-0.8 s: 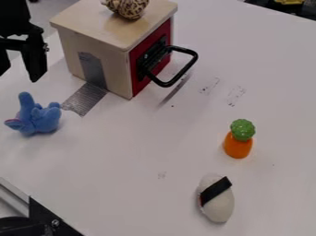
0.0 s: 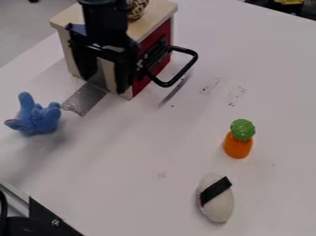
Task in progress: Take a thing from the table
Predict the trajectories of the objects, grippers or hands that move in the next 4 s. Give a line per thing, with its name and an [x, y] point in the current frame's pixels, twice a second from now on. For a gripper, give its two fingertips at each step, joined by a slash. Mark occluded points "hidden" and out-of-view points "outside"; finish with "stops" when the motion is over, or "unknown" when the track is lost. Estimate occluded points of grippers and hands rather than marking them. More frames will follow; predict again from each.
leopard-print plush toy: [126, 5] [126, 5] [126, 5] [123, 5] [118, 6] [111, 13] [100, 50] [88, 87] [77, 124]
black robot gripper: [123, 91]/[89, 77] outside outside outside outside [124, 34]/[99, 25] [115, 72]/[86, 61] [106, 111]/[73, 96] [96, 149]/[60, 131]

